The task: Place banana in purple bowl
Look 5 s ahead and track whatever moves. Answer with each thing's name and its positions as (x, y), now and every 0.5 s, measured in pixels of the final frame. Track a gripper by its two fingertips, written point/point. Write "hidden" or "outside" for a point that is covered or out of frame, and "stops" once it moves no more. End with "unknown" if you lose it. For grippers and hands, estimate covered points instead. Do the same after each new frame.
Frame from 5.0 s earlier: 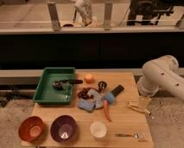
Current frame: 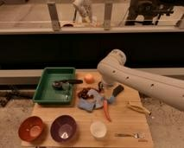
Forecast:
yellow banana: (139, 109) (139, 109) (139, 109) (139, 109) (138, 109) (136, 108) (135, 108) (133, 107) (131, 107) (130, 107) (128, 106)
robot's right gripper: (108, 96)/(105, 77) (106, 93)/(104, 74) (106, 91)/(105, 72) (120, 92)/(119, 73) (130, 101)/(130, 82) (140, 114)/(140, 96) (141, 118)/(141, 103) (141, 112)/(141, 107) (137, 109)/(137, 106) (133, 109)/(133, 102) (129, 111)/(129, 94)

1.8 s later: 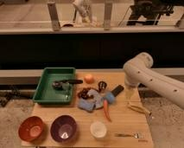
yellow banana: (139, 109) (137, 108) (135, 108) (134, 108) (132, 107) (130, 107) (129, 106) (128, 107) (127, 107) (126, 108) (126, 109)
robot's right gripper: (128, 96)/(127, 78) (136, 108)/(135, 90) (142, 118)/(142, 101) (141, 115)/(141, 106) (140, 111)/(140, 107) (136, 108)/(136, 105) (130, 111)/(130, 97) (125, 109)/(124, 92) (120, 107)/(119, 90) (121, 109)/(120, 92) (121, 108)/(120, 91)

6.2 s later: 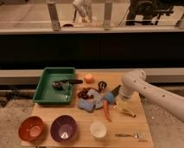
yellow banana: (124, 111) (124, 111) (125, 110) (125, 107) (125, 101) (111, 99) (106, 98) (104, 98) (102, 98) (101, 98) (99, 98)
robot's right gripper: (119, 108)/(120, 92) (121, 113)/(122, 98) (123, 110)/(123, 104) (124, 105)/(124, 104) (124, 99)/(124, 98) (109, 97)/(109, 96) (105, 96)/(105, 95) stops

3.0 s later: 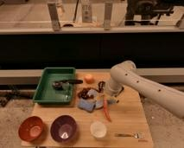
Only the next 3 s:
yellow banana: (106, 98) (104, 98) (102, 98) (101, 98) (99, 98) (97, 98) (96, 98)
robot's right gripper: (105, 96)/(105, 95) (105, 96)/(105, 95) (105, 96)/(105, 95) (105, 96)/(105, 95) (105, 97)/(105, 95) (98, 101)/(95, 92) (88, 98)/(87, 97)

